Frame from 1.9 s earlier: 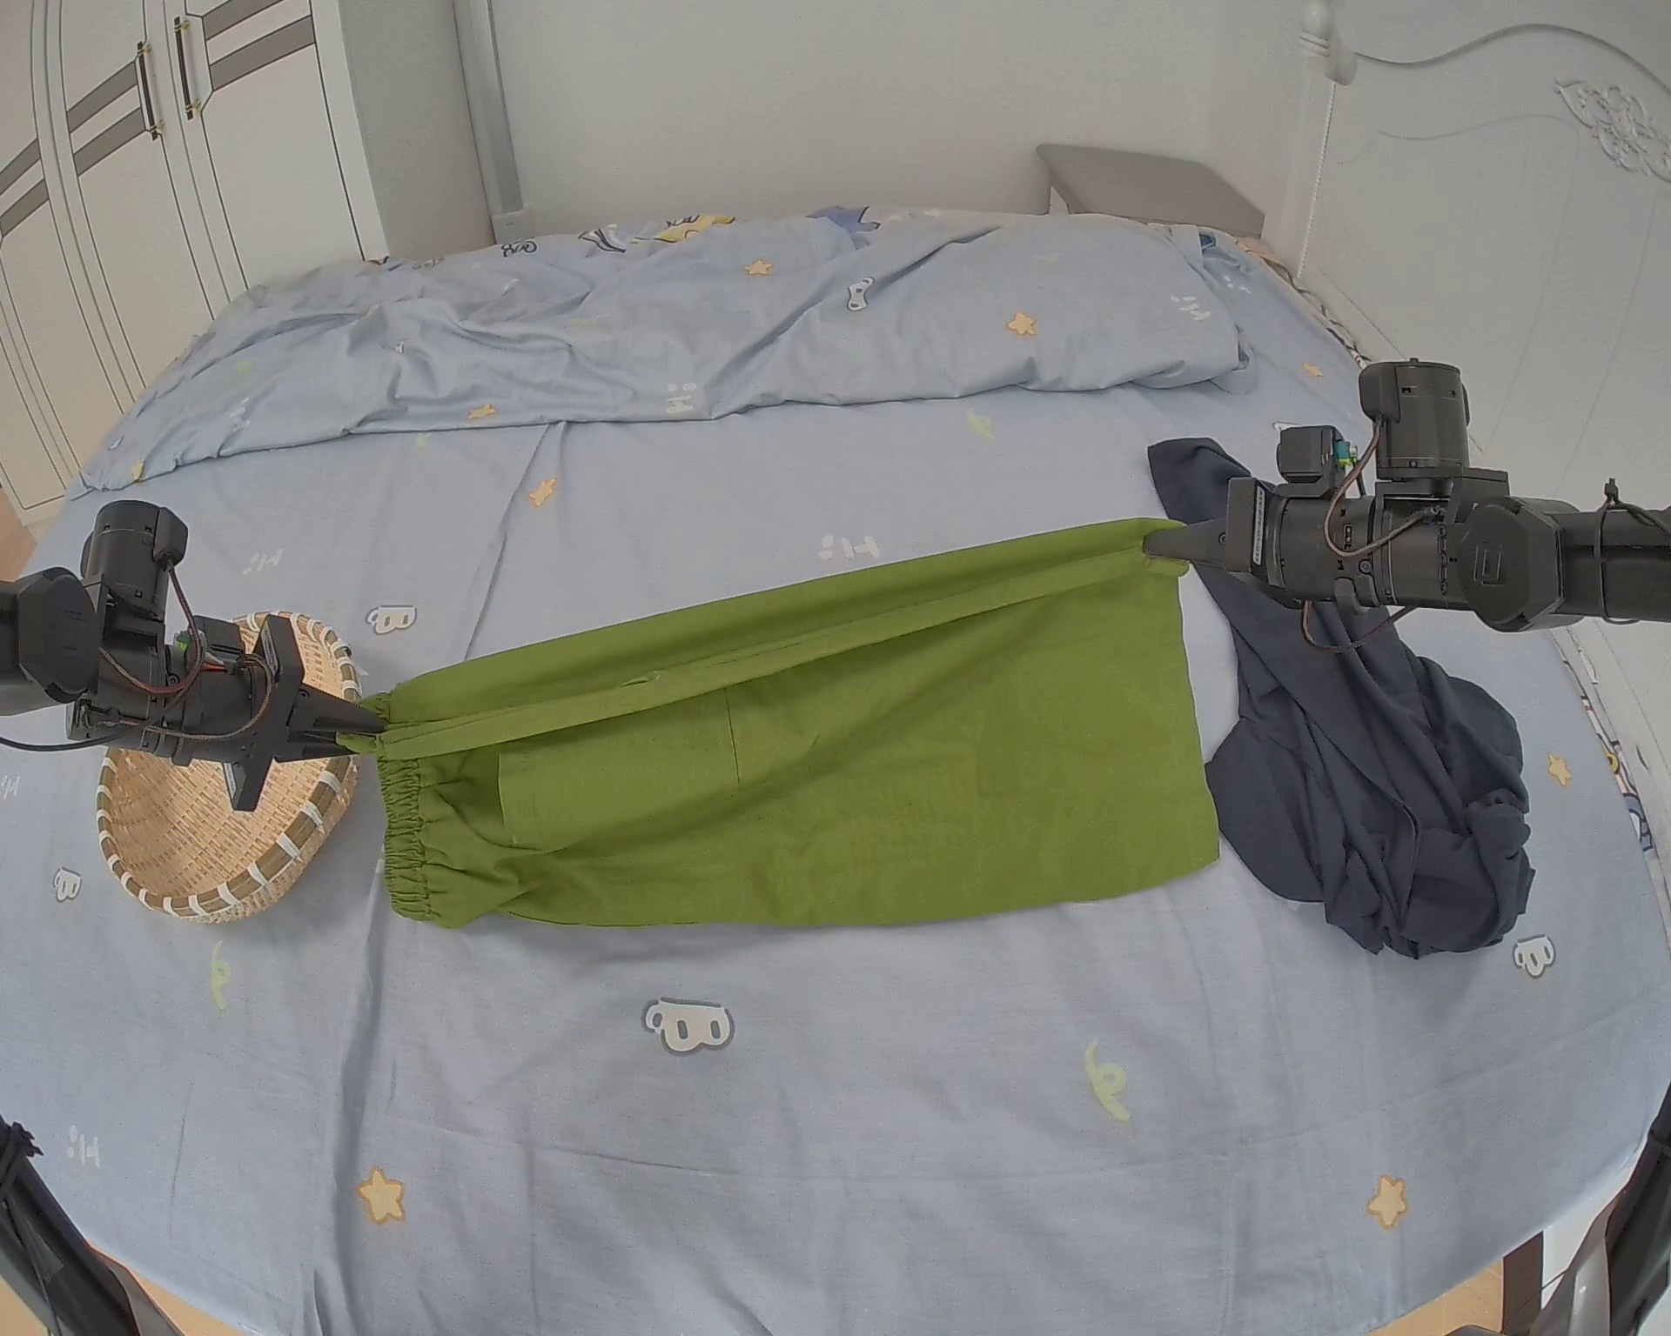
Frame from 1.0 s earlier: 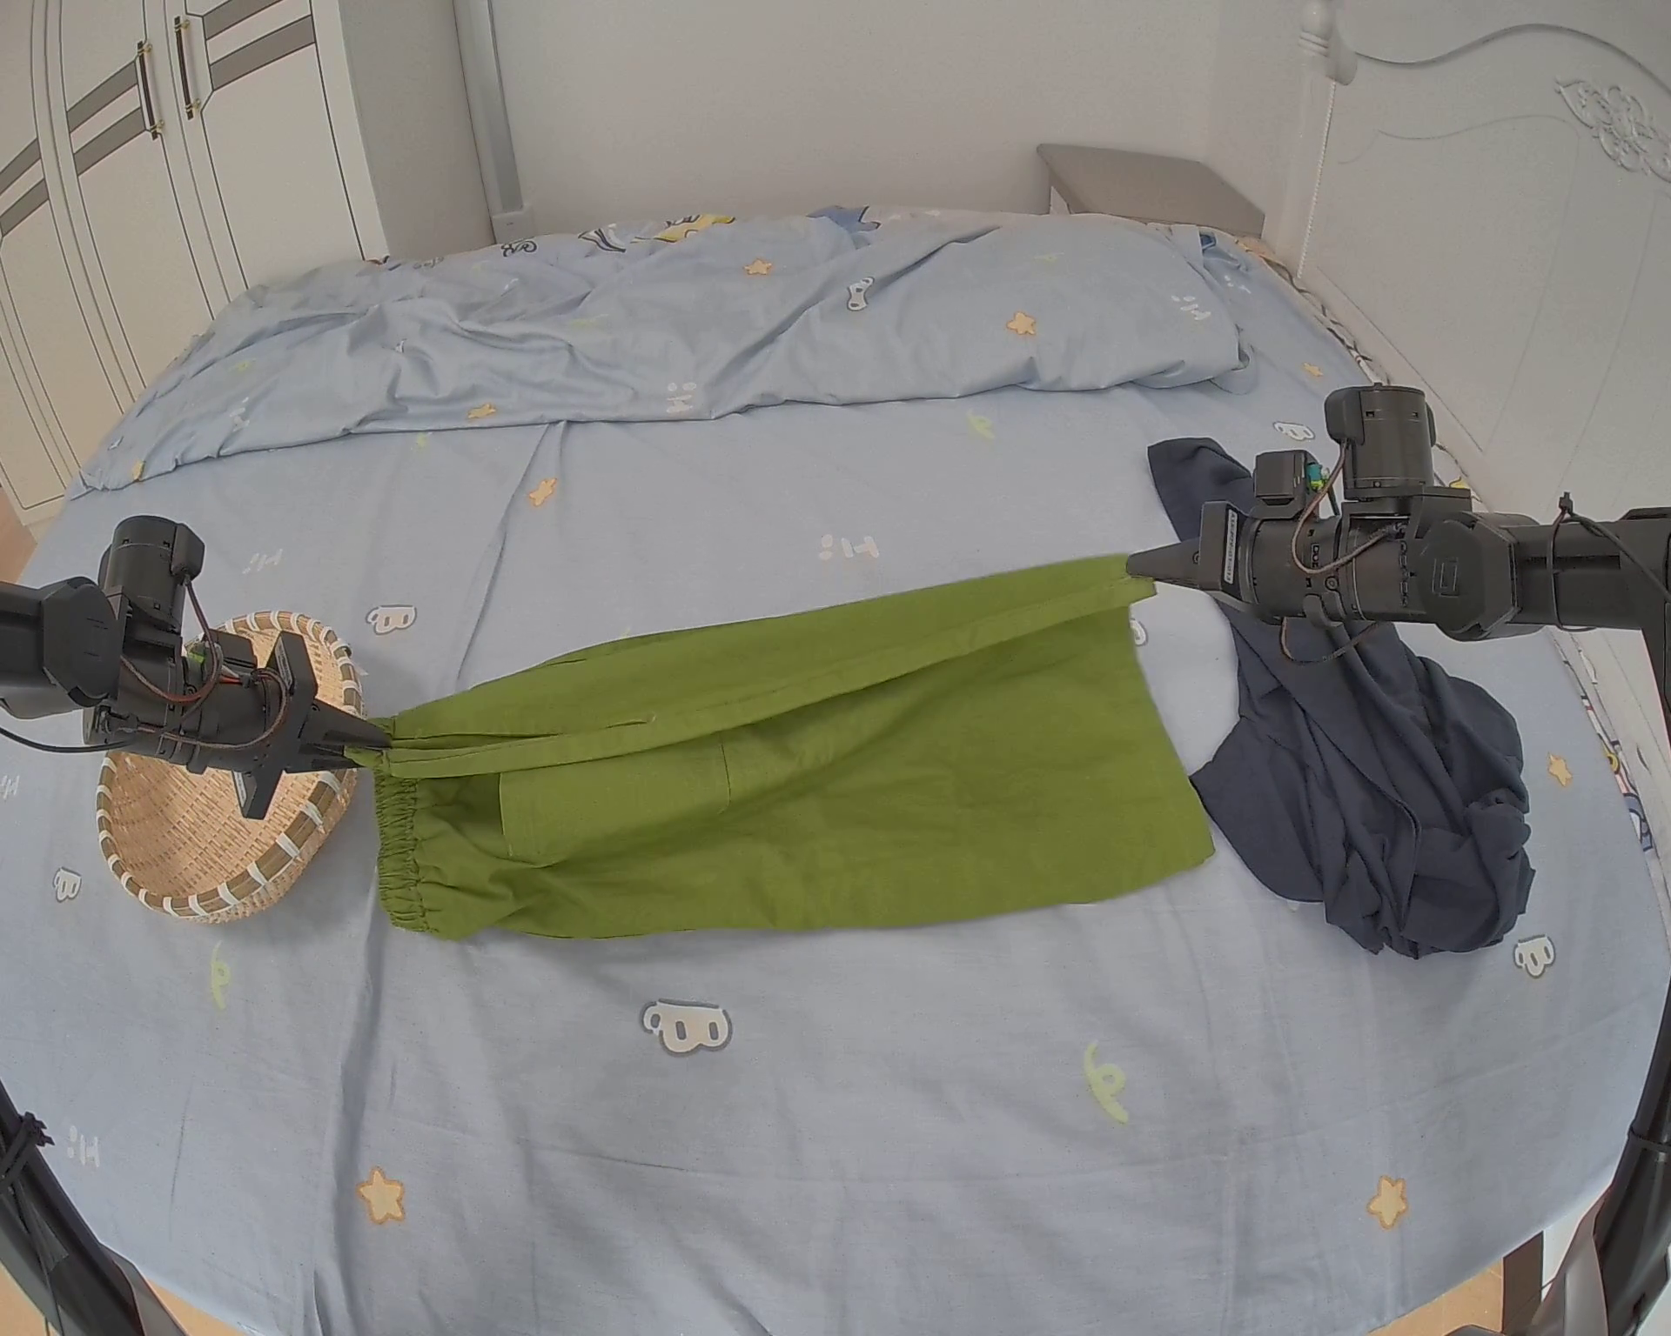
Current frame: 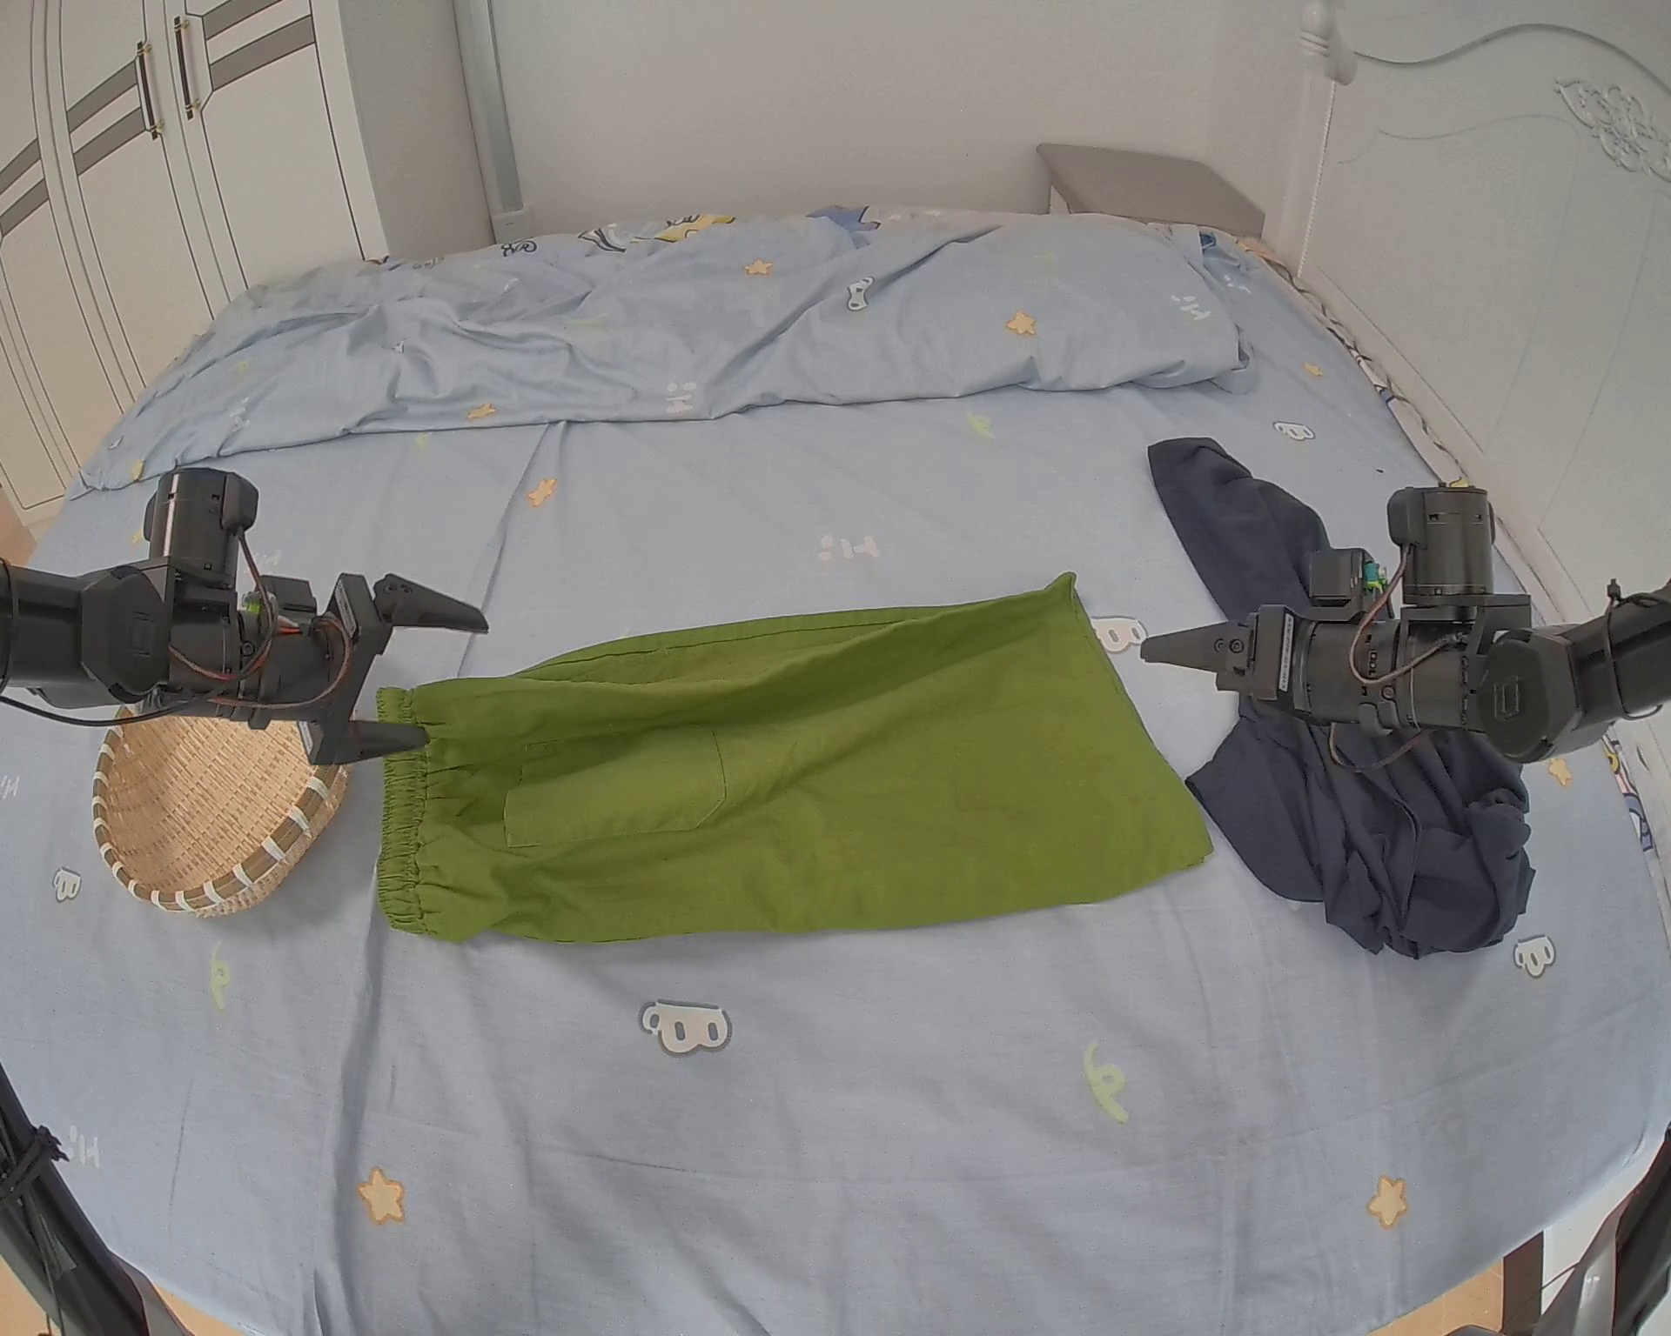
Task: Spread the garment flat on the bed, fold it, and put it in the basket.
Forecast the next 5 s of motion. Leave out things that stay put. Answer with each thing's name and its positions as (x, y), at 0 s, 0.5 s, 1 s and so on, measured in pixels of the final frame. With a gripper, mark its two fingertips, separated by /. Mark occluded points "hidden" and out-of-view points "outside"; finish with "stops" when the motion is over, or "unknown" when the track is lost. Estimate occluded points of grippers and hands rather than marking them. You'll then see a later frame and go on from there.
robot's left gripper: (420, 725)/(473, 617) (457, 644)/(507, 541) (459, 627)/(509, 521) (393, 691)/(447, 571) (361, 880)/(421, 805) (377, 903)/(436, 836) (397, 876)/(456, 811) (425, 844)/(484, 784) (440, 819)/(475, 784) (446, 804)/(455, 794) (449, 769)/(458, 759)
robot's right gripper: (1139, 654)/(1211, 680) (1180, 627)/(1250, 655) (1195, 611)/(1263, 640) (1206, 597)/(1272, 626) (1214, 587)/(1277, 616) (1211, 595)/(1274, 622) stops

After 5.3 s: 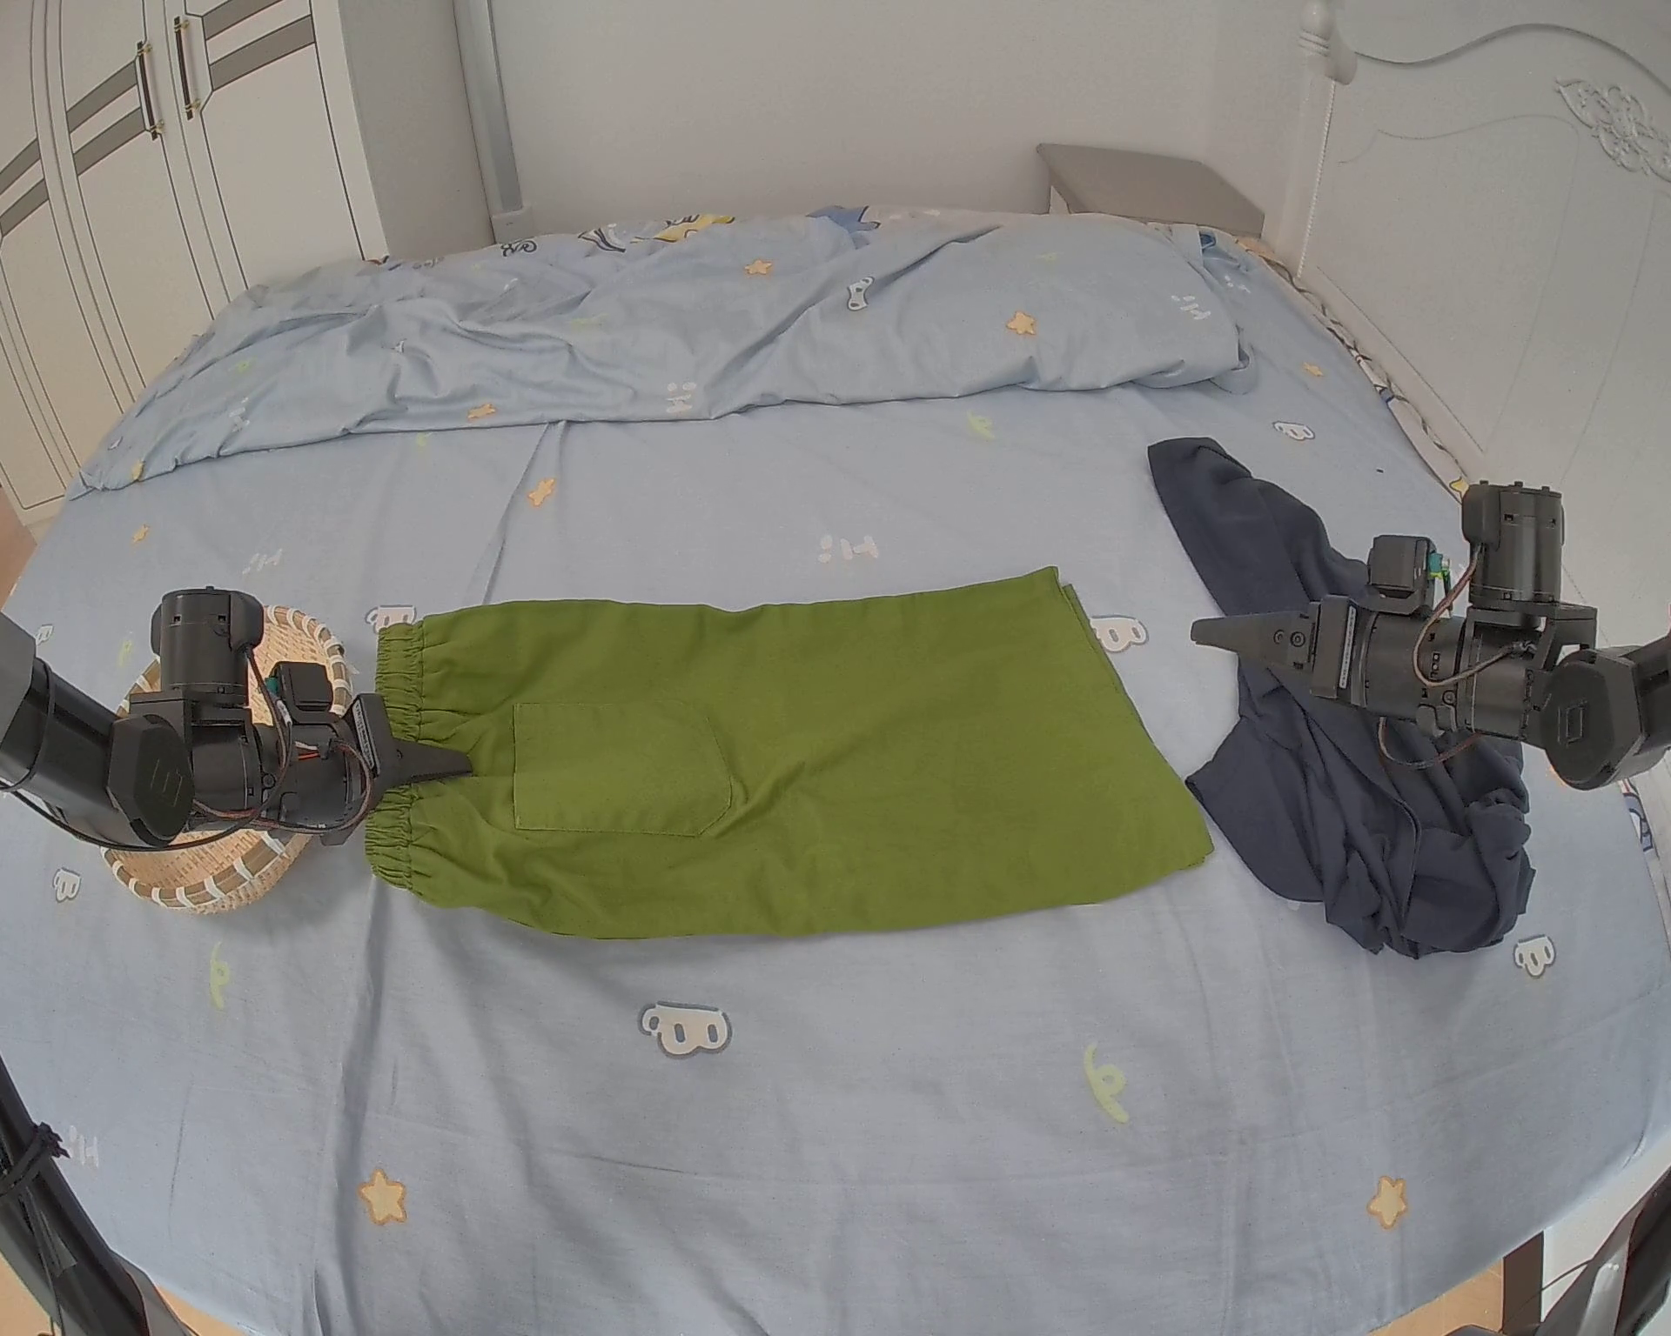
green shorts: (786, 759) (786, 759) (786, 759) (786, 759) (786, 759) (787, 761) (801, 784) (809, 864) (800, 986) (790, 1056) (783, 1084)
robot's left gripper: (450, 766)/(460, 757) (447, 762)/(457, 752) (449, 764)/(458, 754) (449, 764)/(458, 754) (448, 763)/(458, 753) (449, 765)/(458, 756) (450, 803)/(460, 793) (434, 860)/(445, 850) (401, 965)/(412, 957) (375, 1046)/(386, 1040) (382, 1061)/(393, 1056)
robot's right gripper: (1188, 635)/(1254, 656) (1137, 663)/(1206, 675) (1092, 720)/(1162, 726) (1070, 750)/(1141, 753) (1061, 762)/(1128, 765) (1103, 754)/(1108, 755) (1134, 742)/(1139, 743) (1184, 800)/(1189, 801) (1188, 967)/(1193, 968) (1212, 1076)/(1217, 1075) (1202, 1113)/(1213, 1112)

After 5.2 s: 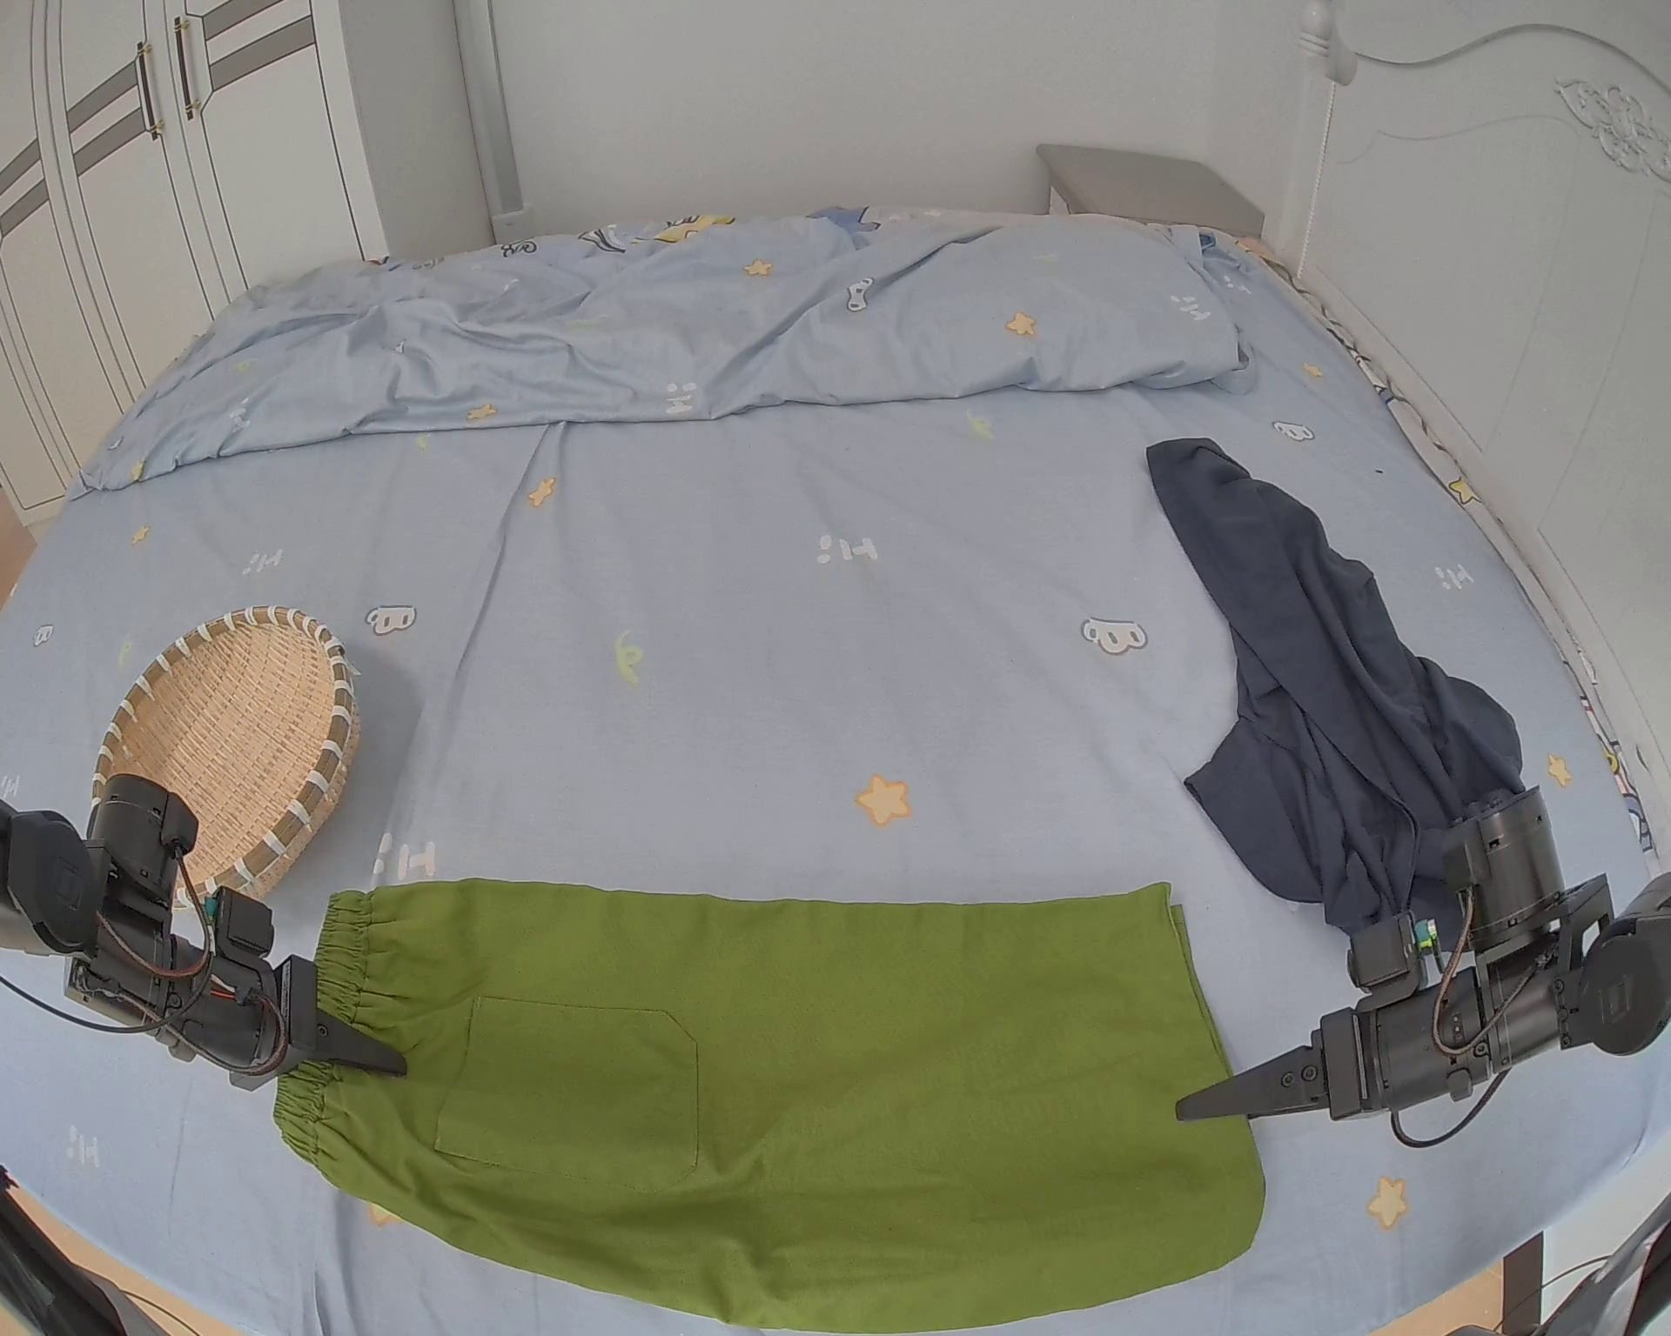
green shorts: (781, 1096) (719, 1088) (679, 1075) (689, 1066) (759, 1072) (818, 1081) (843, 1087) (859, 1093) stops
robot's left gripper: (383, 1059)/(394, 1053) (312, 1000)/(324, 995) (239, 951)/(254, 949) (352, 911)/(374, 911) (539, 949)/(568, 944) (702, 988)/(734, 980) (811, 1031)/(845, 1023) (900, 1016)/(933, 1007) (931, 1042)/(1039, 1008) (955, 1020)/(1140, 939) (686, 1006)/(806, 934)
robot's right gripper: (1175, 1111)/(1226, 1109) (1224, 961)/(1274, 962) (1289, 794)/(1327, 812) (1304, 777)/(1342, 798) (1307, 774)/(1345, 796) (1305, 774)/(1345, 796) (1306, 774)/(1347, 796) (1304, 776)/(1344, 798) (1299, 782)/(1340, 803) (1297, 785)/(1338, 805) (1259, 845)/(1300, 850)

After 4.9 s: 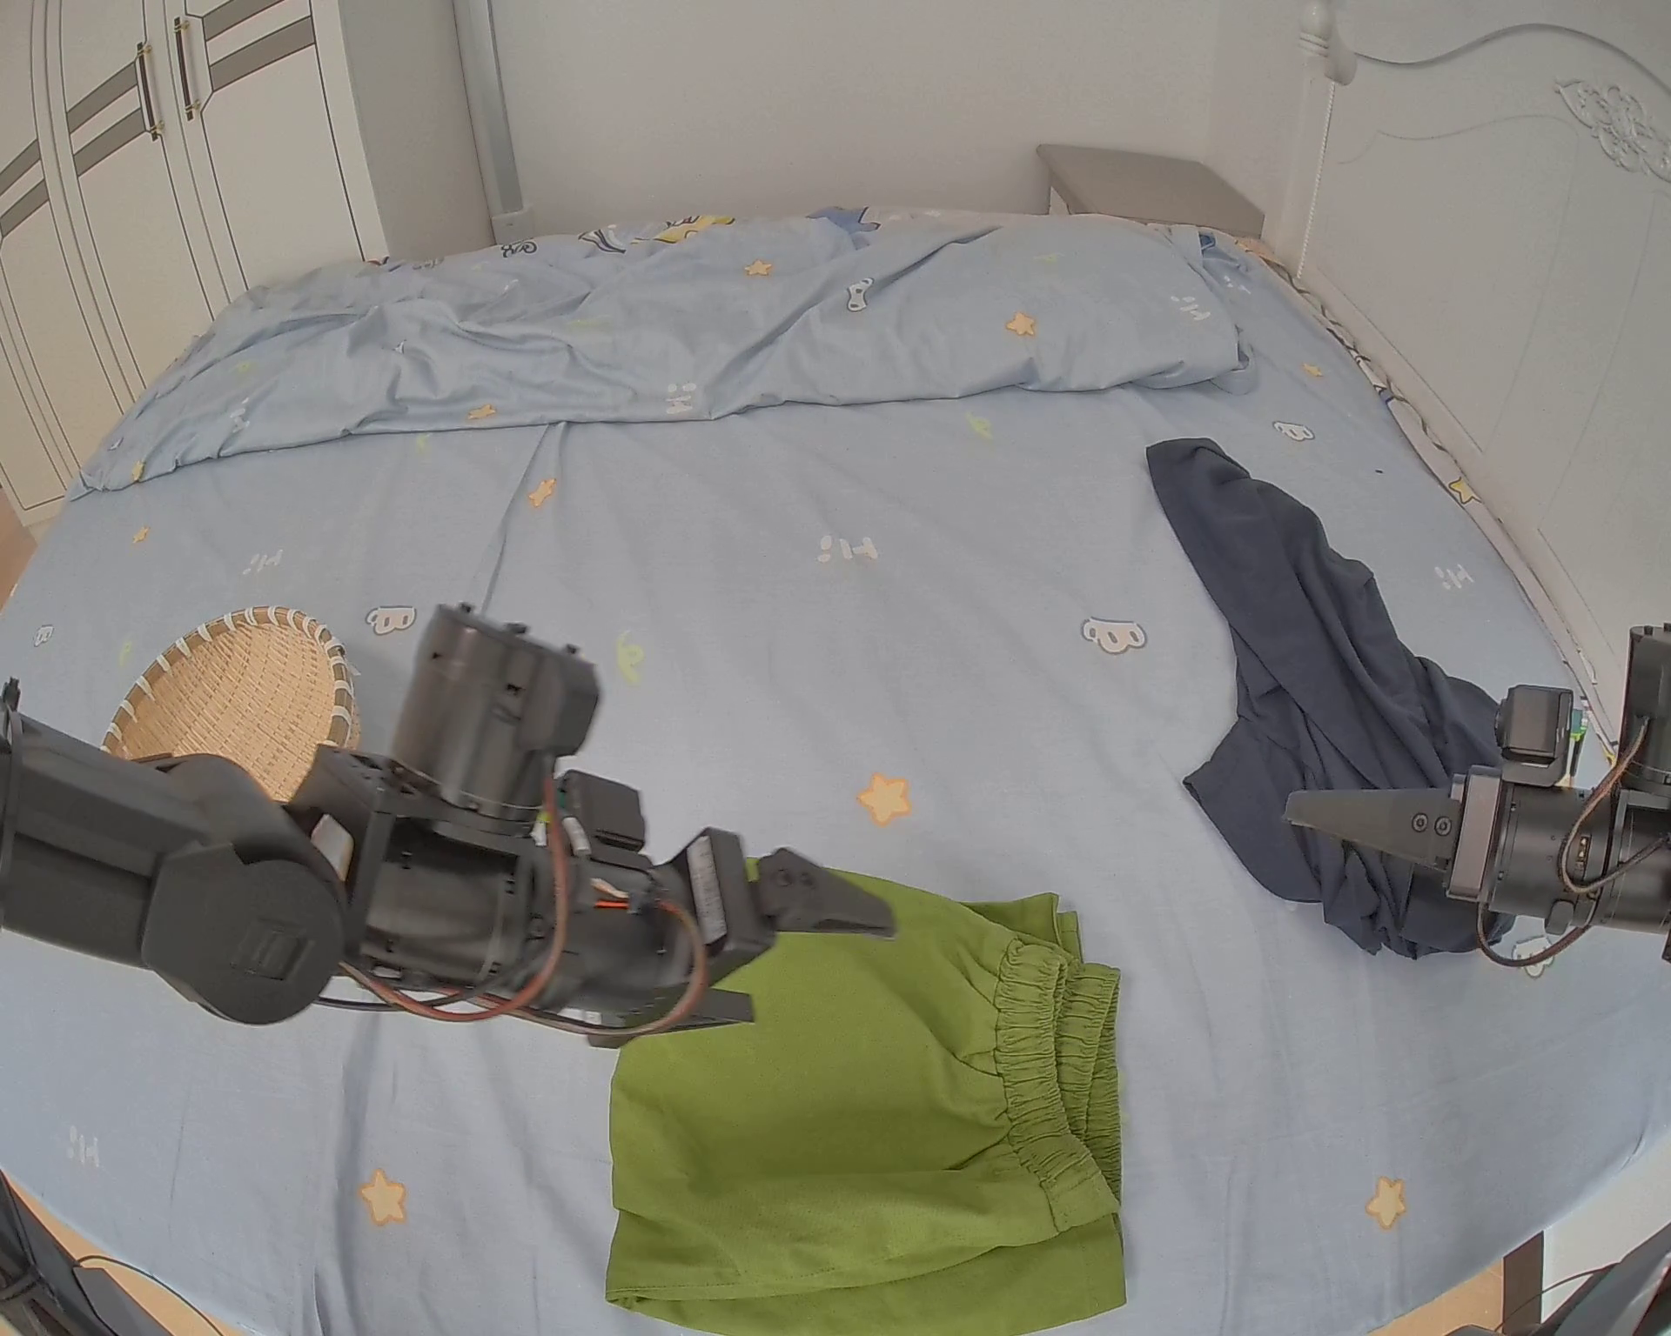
green shorts: (859, 1101) (859, 1101) (860, 1101) (863, 1102) (864, 1104) (864, 1104) (864, 1104) (864, 1104) (873, 1097) (812, 1063) (709, 975)
robot's left gripper: (754, 995)/(886, 908) (591, 1021)/(685, 961) (560, 981)/(637, 914) (559, 980)/(635, 913) (573, 998)/(651, 937) (603, 1047)/(675, 1007) (640, 1102)/(713, 1078) (692, 1125)/(769, 1111) (760, 1109)/(773, 1106) (715, 1025)/(722, 1021) (636, 919)/(643, 915)
robot's right gripper: (1282, 809)/(1322, 822) (1103, 1082)/(1157, 1028) (963, 1161)/(1032, 1102) (993, 1264)/(1062, 1202) (1038, 1296)/(1105, 1233) (1173, 1061)/(1221, 1019) (1358, 814)/(1368, 808) (1425, 799)/(1416, 787) (1427, 802)/(1418, 789) (1434, 720)/(1422, 726) (1420, 695)/(1420, 722)

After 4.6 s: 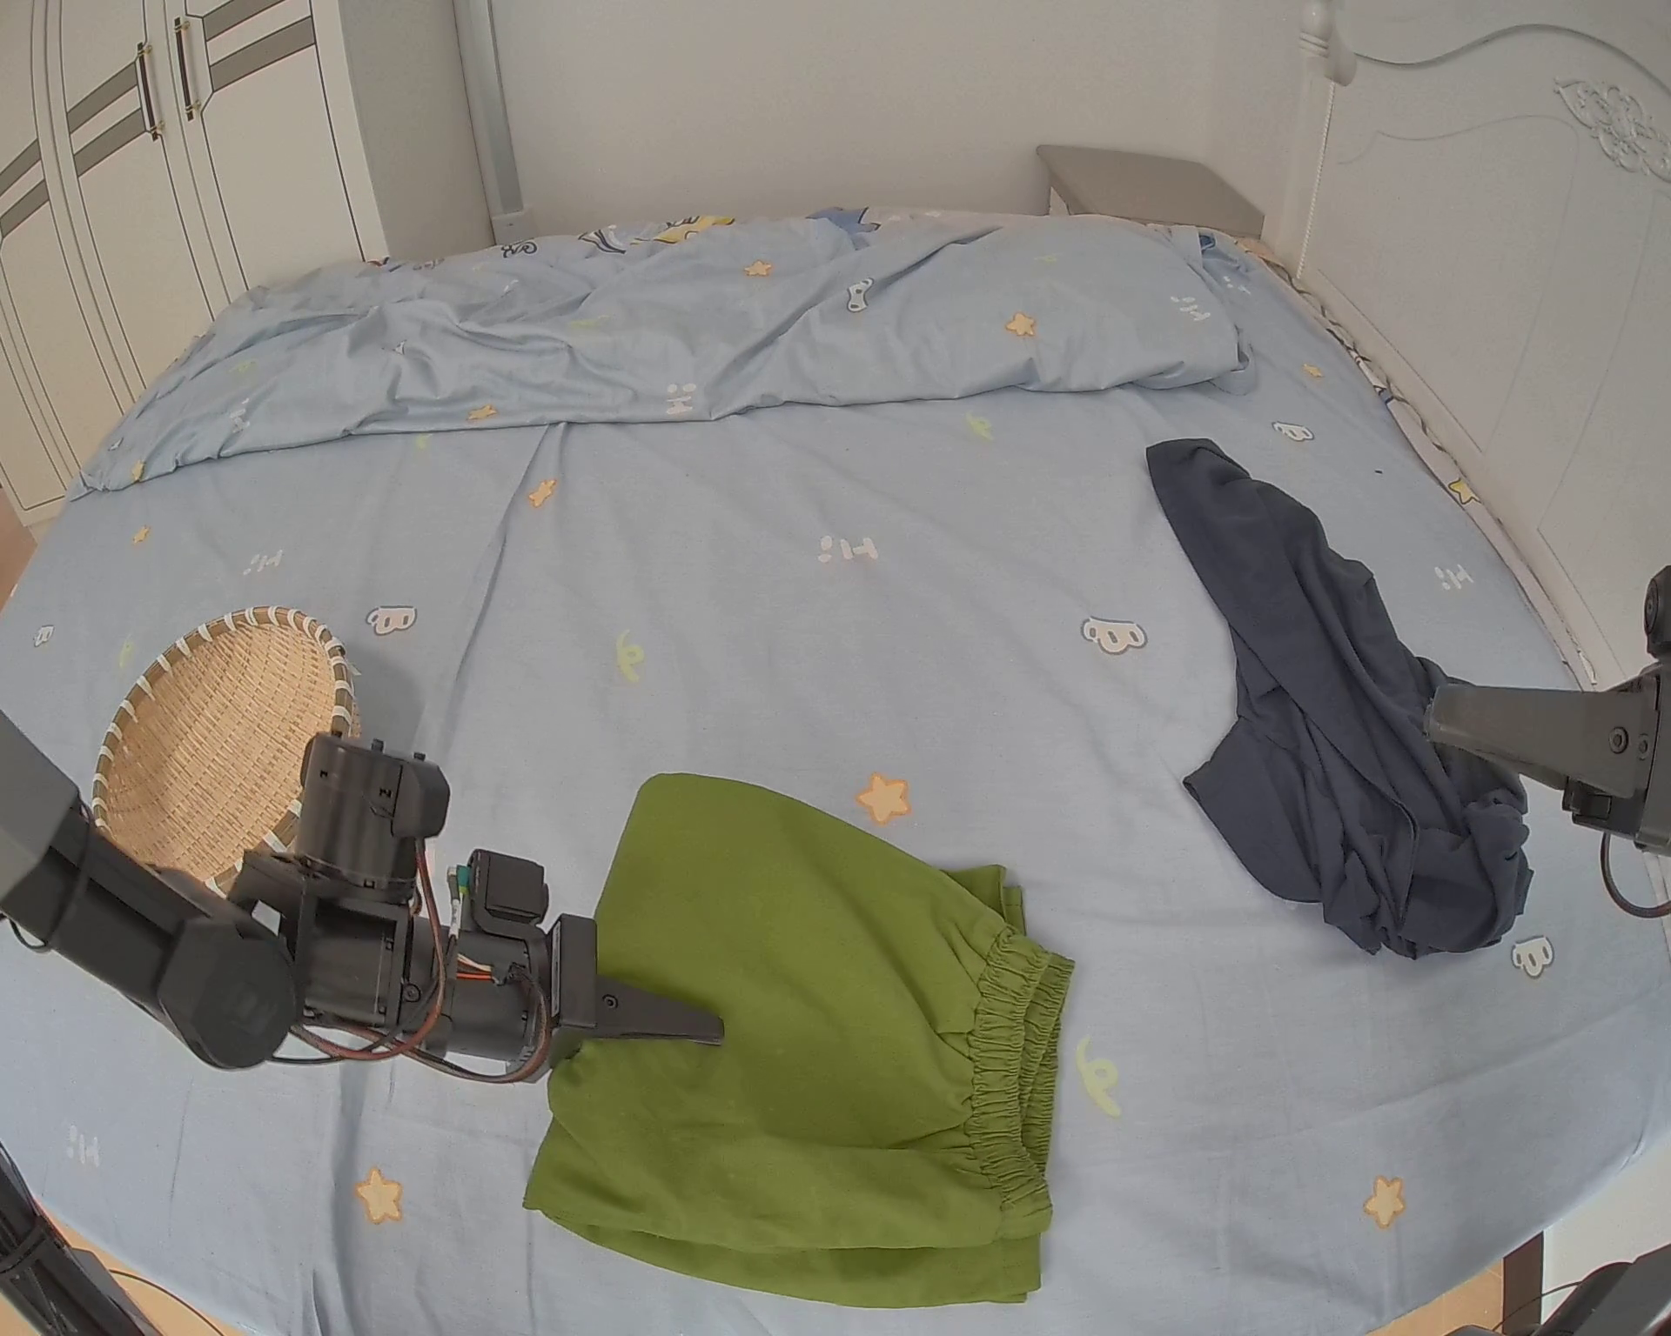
green shorts: (796, 1054) (687, 955) (679, 952) (684, 958) (602, 862) (520, 766) (439, 671) (428, 692) (418, 712) (425, 721) (432, 730)
robot's left gripper: (704, 1021)/(712, 1016) (624, 889)/(631, 885) (625, 876)/(631, 872) (634, 884)/(641, 880) (620, 742)/(627, 737) (539, 663)/(546, 662) (375, 503)/(381, 500) (345, 494)/(351, 489) (320, 629)/(325, 623) (321, 732)/(327, 727) (363, 786)/(371, 782)
robot's right gripper: (1433, 707)/(1422, 719) (1415, 697)/(1416, 725) (1399, 704)/(1405, 733) (1399, 714)/(1400, 741) (1395, 726)/(1396, 749) (1389, 734)/(1392, 756) (1388, 736)/(1391, 757) (1392, 735)/(1393, 755) (1395, 739)/(1393, 756) (1395, 748)/(1390, 762) (1397, 758)/(1389, 767)

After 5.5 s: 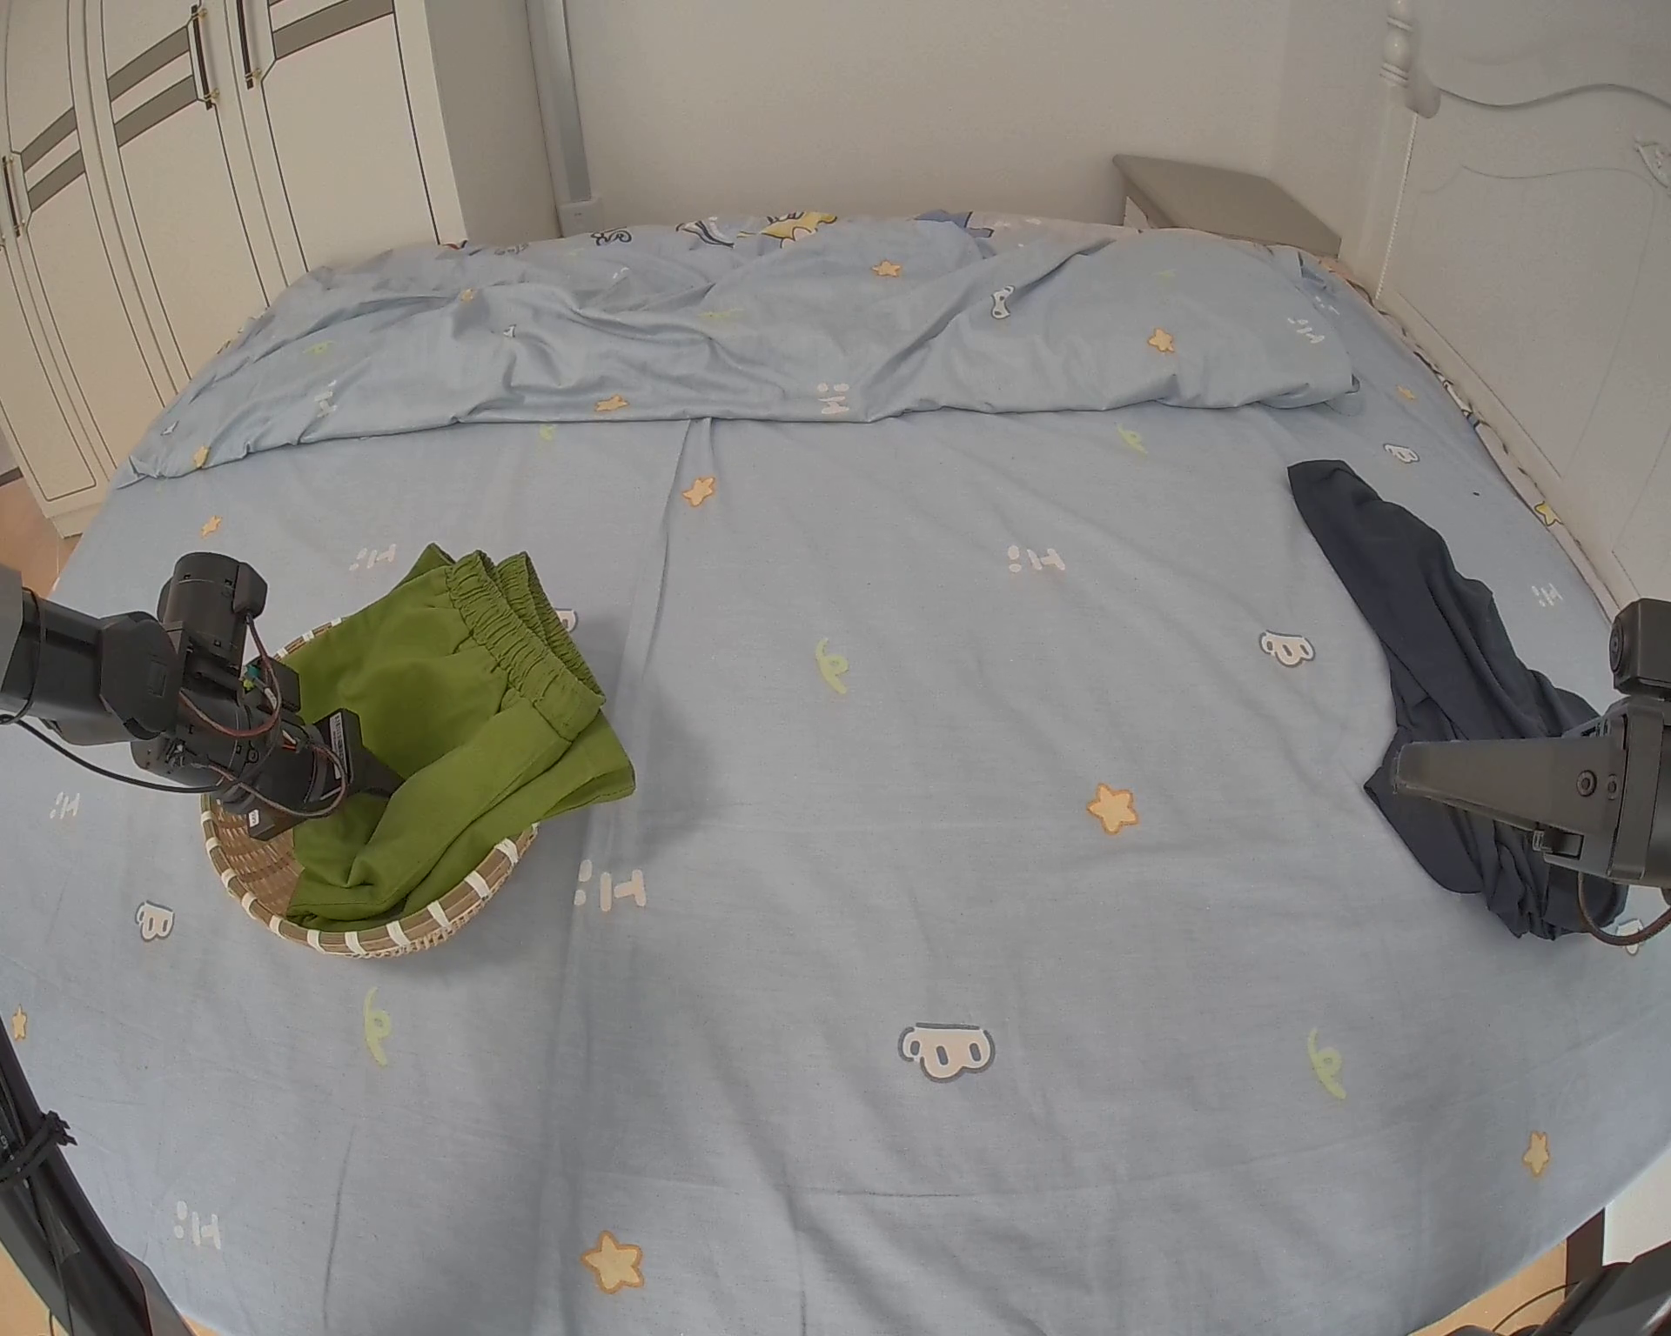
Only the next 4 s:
robot's left gripper: (354, 809)/(401, 786) (246, 810)/(349, 770) (151, 735)/(265, 686) outside/(31, 964) (77, 1175)/(160, 1214) (10, 1081)/(110, 1119) (31, 1101)/(140, 1142) (56, 1112)/(169, 1165) (77, 1121)/(194, 1186)
robot's right gripper: (1398, 767)/(1388, 772) (1400, 766)/(1389, 772) (1479, 853)/(1454, 798) (1601, 1190)/(1580, 1043) (1598, 1285)/(1612, 1131) (1518, 1277)/(1591, 1130) (1556, 1155)/(1659, 1041) (1579, 1113)/(1666, 1054) (1572, 1120)/(1660, 1057)

